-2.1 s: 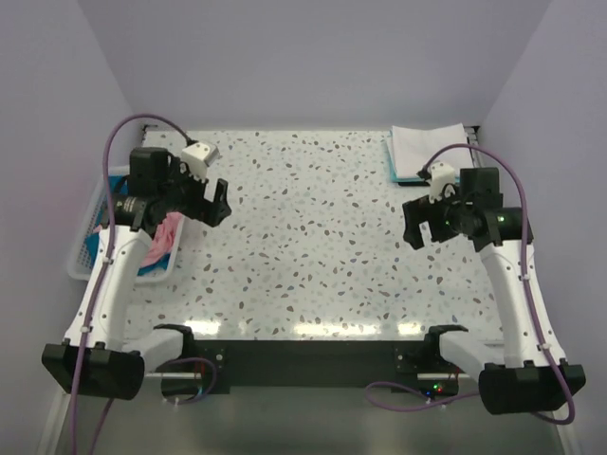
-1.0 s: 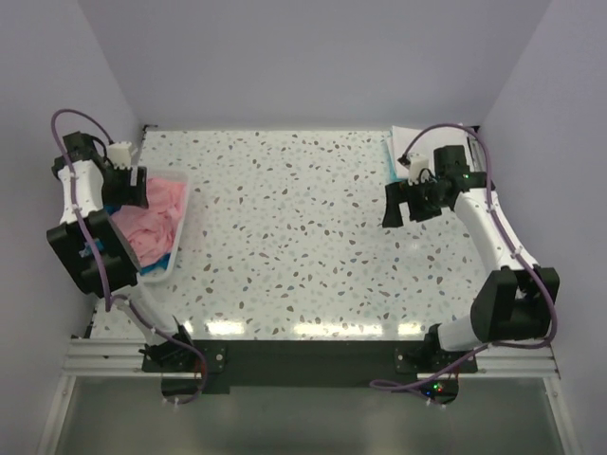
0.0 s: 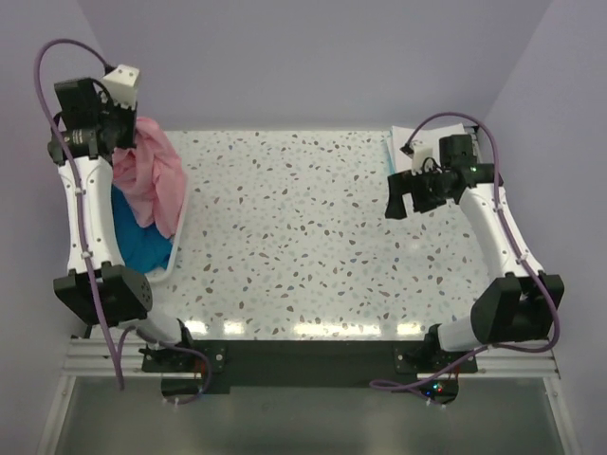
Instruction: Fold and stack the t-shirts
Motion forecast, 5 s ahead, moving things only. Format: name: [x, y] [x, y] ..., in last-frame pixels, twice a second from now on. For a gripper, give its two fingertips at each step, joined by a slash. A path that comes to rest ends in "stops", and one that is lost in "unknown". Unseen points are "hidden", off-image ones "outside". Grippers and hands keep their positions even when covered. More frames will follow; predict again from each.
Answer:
pink t-shirt: [151, 177] [260, 216] [364, 269] [364, 269] [364, 269] [363, 267] [354, 257] [344, 246] [324, 225] [316, 217] [316, 217]
robot's left gripper: [135, 132]/[135, 132] [255, 87]/[257, 89] [205, 202]/[227, 217] [245, 239]/[259, 254] [268, 173]/[280, 182] [294, 182]/[304, 191] [309, 187]/[317, 196] [300, 183]/[300, 183] [254, 154]/[254, 154] [258, 161]/[258, 161] [257, 162]/[257, 162]
robot's right gripper: [387, 215]/[413, 206] [390, 214]/[417, 204] [400, 233]/[426, 217] [411, 271]/[433, 257] [435, 237]/[452, 229] [443, 236]/[457, 230] [442, 241]/[452, 236] [444, 237]/[444, 236] [447, 214]/[448, 214] [389, 204]/[400, 199] [374, 203]/[385, 200]

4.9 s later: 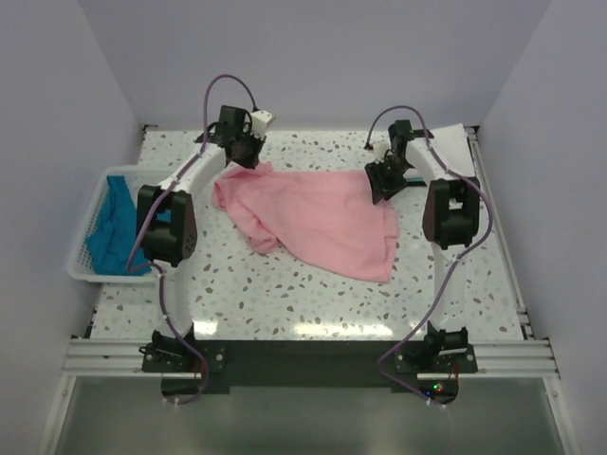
pink t-shirt: [316, 217] [316, 217] [314, 223] [314, 223] [314, 223] [312, 221] [309, 221] [309, 248] stops
robot's left gripper: [257, 162]/[257, 162] [257, 162]/[257, 162] [257, 164]/[257, 164] [249, 165]/[249, 165] [250, 167]/[250, 167] [247, 151]/[247, 151] [217, 161]/[217, 161] [214, 223]/[214, 223] [214, 219]/[214, 219] [215, 216]/[215, 216] [215, 213]/[215, 213]
robot's right gripper: [374, 202]/[385, 199] [378, 202]/[378, 202] [387, 202]/[387, 202] [401, 258]/[401, 258] [364, 231]/[378, 221] [374, 231]/[375, 231] [406, 259]/[407, 257] [399, 257]/[406, 243] [383, 243]/[391, 237] [377, 242]/[384, 237] [380, 235]/[380, 235]

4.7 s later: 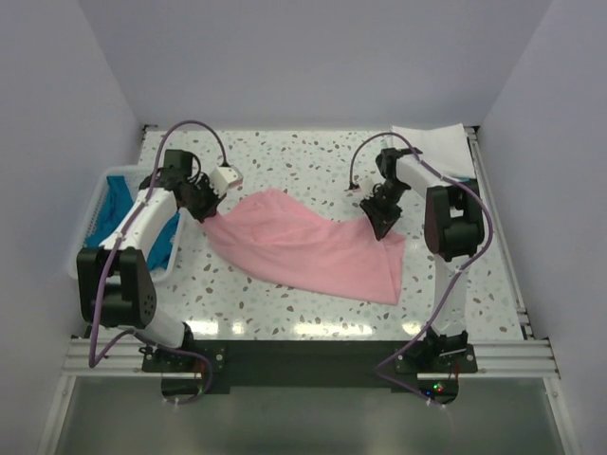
pink t-shirt: [309, 248] [309, 248] [306, 214] [299, 183] [284, 183] [299, 206] [302, 117] [308, 139] [302, 184] [296, 207] [295, 211]
robot's left gripper: [215, 213]/[215, 213] [216, 212]/[216, 212] [198, 169]/[198, 169] [170, 108]/[170, 108] [102, 115]/[102, 115] [128, 82]/[128, 82] [152, 7]/[152, 7] [188, 146]/[188, 146] [214, 262]/[218, 297] [216, 248]/[220, 260] [210, 247]/[212, 249]
robot's right gripper: [378, 239]/[381, 237] [382, 230]/[382, 230] [404, 178]/[404, 178] [433, 133]/[433, 133] [508, 130]/[508, 130] [480, 109]/[481, 109] [446, 45]/[446, 45] [434, 140]/[434, 140] [416, 262]/[435, 234] [387, 245]/[396, 233] [381, 252]/[389, 242]

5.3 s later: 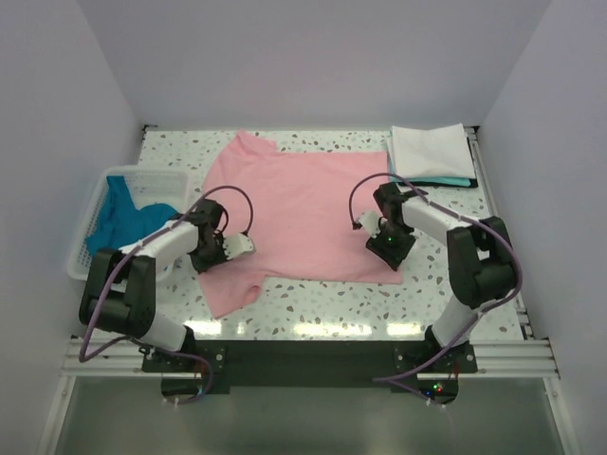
pink t-shirt: [295, 218] [294, 226] [292, 228] [287, 234] [286, 235] [290, 239] [298, 251] [303, 257] stops
robot's left gripper: [205, 269]/[205, 270] [218, 250]/[218, 250] [221, 254]/[221, 254] [226, 300]/[226, 300] [230, 257]/[230, 257] [227, 266]/[227, 266] [237, 288]/[237, 288] [234, 195]/[241, 203] [236, 175]/[246, 182] [233, 177]/[244, 183] [228, 168]/[241, 173]
robot's right gripper: [394, 269]/[401, 258] [393, 256]/[399, 246] [392, 268]/[397, 259] [414, 299]/[416, 292] [388, 261]/[392, 255] [397, 279]/[400, 273] [410, 303]/[413, 295] [375, 202]/[383, 193] [370, 175]/[379, 168] [373, 177]/[381, 168] [378, 175]/[378, 175]

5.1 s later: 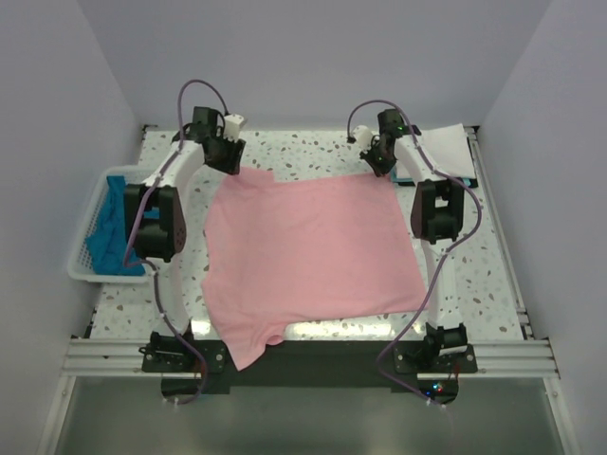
pink t-shirt: [303, 255] [303, 255] [303, 254] [298, 246] [298, 253] [299, 265] stops
robot's left gripper: [226, 167]/[239, 172] [225, 179]/[234, 182] [235, 169]/[239, 171] [224, 161]/[224, 161] [219, 181]/[219, 181] [217, 228]/[217, 228] [214, 221]/[214, 221] [213, 223]/[213, 223] [209, 232]/[214, 237] [212, 201]/[220, 209] [228, 223]/[235, 230]
robot's right gripper: [378, 175]/[378, 175] [378, 175]/[378, 175] [378, 175]/[378, 175] [384, 177]/[384, 176] [394, 179]/[394, 178] [391, 211]/[391, 211] [392, 206]/[392, 206] [392, 213]/[392, 213] [393, 225]/[394, 220] [393, 217]/[395, 210] [393, 214]/[395, 209]

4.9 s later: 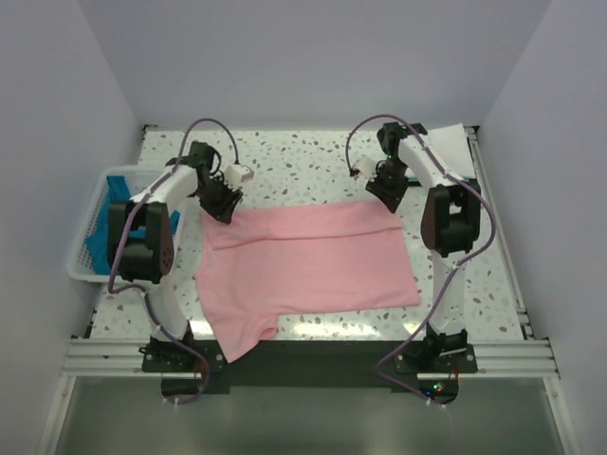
robot's left gripper: [223, 215]/[230, 222] [232, 235]/[236, 244] [227, 211]/[232, 217] [225, 223]/[228, 226] [228, 240]/[231, 243] [235, 259]/[236, 262] [241, 248]/[243, 254] [247, 233]/[250, 237] [246, 236]/[249, 241] [261, 237]/[264, 241] [259, 239]/[263, 245]
robot's right gripper: [393, 212]/[395, 207] [394, 218]/[396, 213] [394, 216]/[396, 214] [396, 223]/[396, 223] [396, 226]/[396, 226] [396, 229]/[397, 228] [397, 229]/[398, 229] [397, 229]/[398, 229] [395, 224]/[396, 224] [389, 211]/[389, 211] [389, 219]/[389, 218]

